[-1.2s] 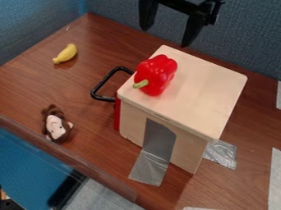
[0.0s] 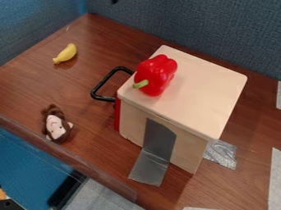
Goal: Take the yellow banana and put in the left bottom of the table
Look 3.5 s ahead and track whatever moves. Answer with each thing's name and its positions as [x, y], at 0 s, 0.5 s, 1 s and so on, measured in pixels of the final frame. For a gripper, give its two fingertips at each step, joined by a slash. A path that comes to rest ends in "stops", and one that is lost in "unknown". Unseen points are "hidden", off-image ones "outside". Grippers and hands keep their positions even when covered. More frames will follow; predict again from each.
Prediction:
yellow banana: [66, 53] [66, 53] [65, 53] [65, 53] [73, 44] [59, 54] [31, 82] [23, 93]
black robot gripper: [87, 0]/[114, 4] [79, 17]/[102, 20] [70, 34]/[90, 37] [62, 51]/[77, 54] [68, 44]/[84, 48] [55, 52]/[71, 56] [28, 80]/[45, 84] [17, 94]/[37, 96]

